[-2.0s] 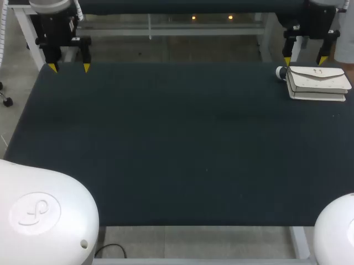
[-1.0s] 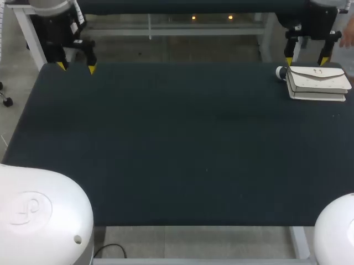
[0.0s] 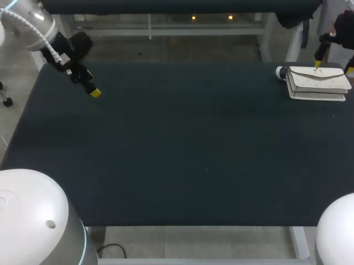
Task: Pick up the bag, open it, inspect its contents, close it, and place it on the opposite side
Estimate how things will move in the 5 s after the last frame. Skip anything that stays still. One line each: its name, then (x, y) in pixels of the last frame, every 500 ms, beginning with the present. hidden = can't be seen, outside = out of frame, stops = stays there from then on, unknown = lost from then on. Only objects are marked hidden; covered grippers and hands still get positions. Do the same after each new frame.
white handbag: (318, 83) (318, 83) (318, 83) (318, 83) (318, 83) (318, 83) (318, 83) (316, 83) (309, 84) (296, 86) (290, 91)
robot's left gripper: (93, 84) (100, 91) (107, 95) (111, 97) stops
robot's right gripper: (333, 69) (337, 71) (341, 73) (343, 74) (352, 76) (353, 81) (349, 83) (347, 83) (339, 85) (327, 86) (321, 91)

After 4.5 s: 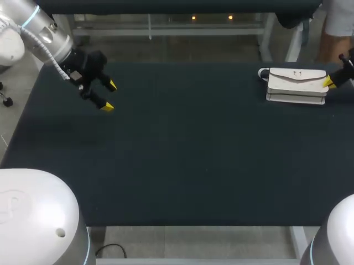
white handbag: (296, 86) (290, 91) (282, 97) (277, 99) (261, 103) (256, 105) (250, 108) (248, 109) (243, 109) (234, 111) (231, 111)
robot's right gripper: (327, 86) (321, 91) (313, 93) (309, 94) (291, 98) (280, 106) (284, 104) (280, 106) (275, 107) (264, 110) (262, 109)

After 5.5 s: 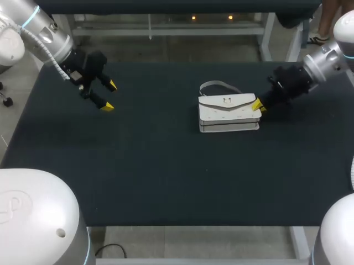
white handbag: (228, 112) (221, 114) (205, 116) (188, 119) (181, 120) (179, 121) stops
robot's left gripper: (111, 97) (111, 97) (111, 97) (111, 97) (111, 97) (111, 97) (111, 97) (111, 97) (111, 97) (116, 93) (118, 93)
robot's right gripper: (256, 109) (247, 113) (231, 114) (215, 118) (209, 120) (208, 121) (210, 120) (218, 105) (212, 103) (206, 100) (200, 112)

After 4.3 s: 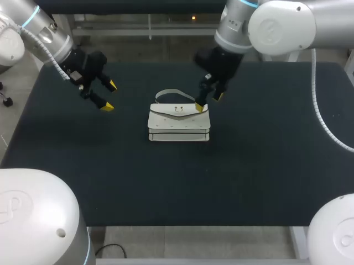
robot's left gripper: (111, 97) (115, 93) (123, 94) (129, 96) (133, 97) (138, 97) (141, 97) (143, 97) (145, 97) (155, 100) (161, 107)
robot's right gripper: (209, 102) (202, 107) (200, 118) (201, 121) (200, 127) (198, 129) (200, 127) (199, 126) stops

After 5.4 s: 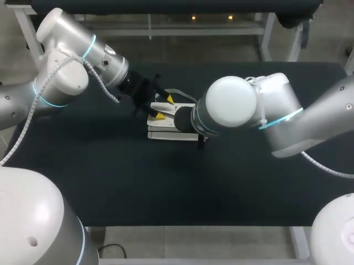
white handbag: (178, 120) (178, 118) (178, 118) (177, 118) (177, 118) (177, 118) (177, 116) (177, 114) (174, 110) (172, 107) (170, 103)
robot's left gripper: (167, 108) (170, 106) (166, 92) (165, 87) (166, 95) (169, 96) (171, 94) (171, 93) (171, 85) (169, 76) (166, 75)
robot's right gripper: (198, 125) (198, 125) (197, 124) (197, 125) (197, 125) (197, 125) (197, 125) (199, 125) (199, 119) (204, 111) (204, 105)

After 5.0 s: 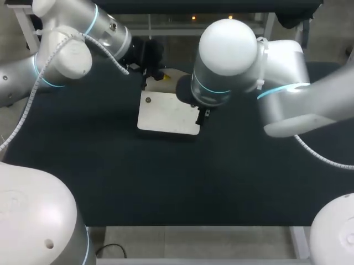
white handbag: (170, 103) (171, 101) (173, 97) stops
robot's left gripper: (166, 75) (165, 72) (166, 68) (167, 70) (165, 70) (165, 71) (165, 71) (163, 74) stops
robot's right gripper: (204, 105) (199, 93) (196, 85) (193, 85) (190, 94) (191, 100) (190, 98) (189, 107) stops

